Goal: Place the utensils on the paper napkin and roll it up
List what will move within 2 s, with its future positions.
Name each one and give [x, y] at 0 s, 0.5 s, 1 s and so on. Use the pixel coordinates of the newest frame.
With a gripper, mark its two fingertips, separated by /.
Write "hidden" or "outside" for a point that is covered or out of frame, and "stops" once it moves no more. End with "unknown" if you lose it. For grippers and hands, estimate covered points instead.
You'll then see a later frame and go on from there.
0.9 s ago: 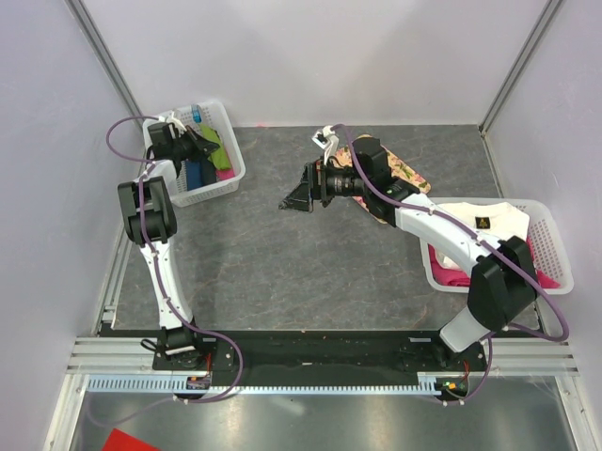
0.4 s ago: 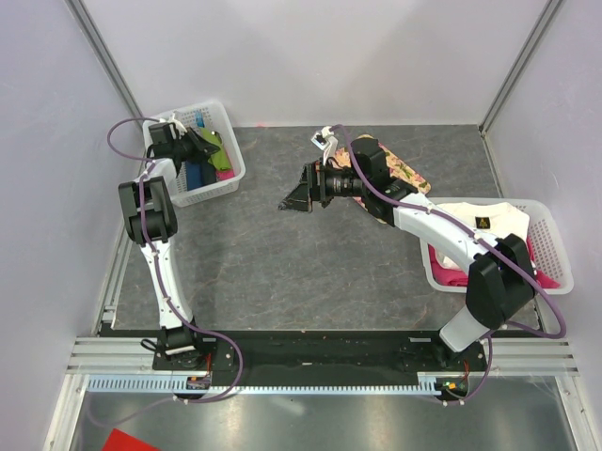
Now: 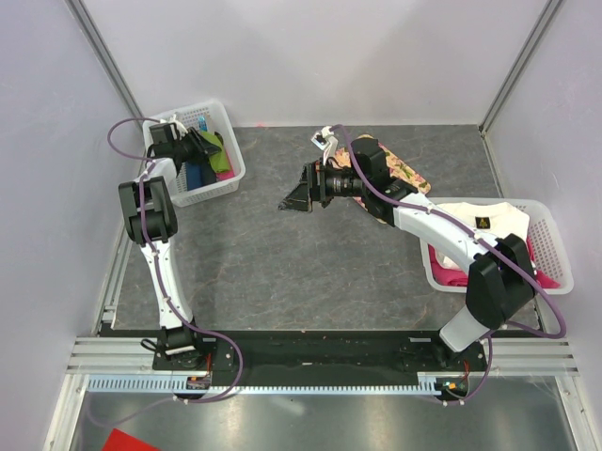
robot's left gripper: [215, 153]/[220, 149] [204, 153]/[215, 144] [176, 149]/[198, 136] [171, 118]/[201, 116] [236, 200]/[262, 205]
robot's right gripper: [280, 206]/[293, 198] [280, 206]/[293, 198] [290, 195]/[303, 186] [348, 161]/[369, 154] [387, 212]/[414, 207]

